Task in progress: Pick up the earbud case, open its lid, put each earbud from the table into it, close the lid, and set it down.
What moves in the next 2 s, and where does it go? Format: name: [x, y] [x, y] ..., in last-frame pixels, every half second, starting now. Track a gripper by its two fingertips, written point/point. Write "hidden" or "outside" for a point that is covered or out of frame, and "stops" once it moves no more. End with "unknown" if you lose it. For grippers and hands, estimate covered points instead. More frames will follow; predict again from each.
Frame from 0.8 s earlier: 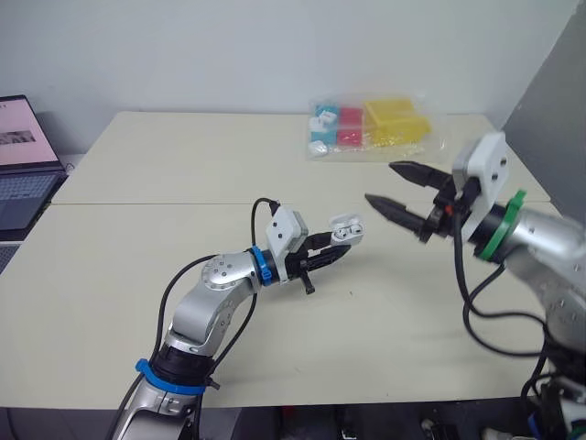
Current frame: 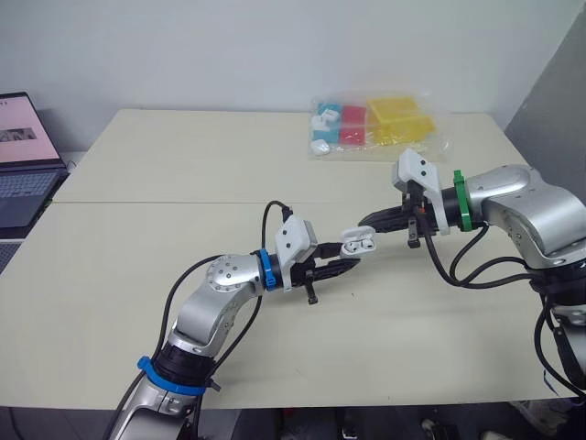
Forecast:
white earbud case: [358, 242] [356, 244] [352, 252] [346, 271] [342, 286]
left gripper: [353, 247]/[361, 260] [352, 245]/[359, 257] [349, 252]/[356, 262] [345, 271]/[350, 280] [342, 286]/[345, 294]
right gripper: [359, 223]/[358, 226] [357, 238]/[356, 242] [364, 251]/[363, 255] [382, 260]/[381, 263] [397, 268]/[396, 270]

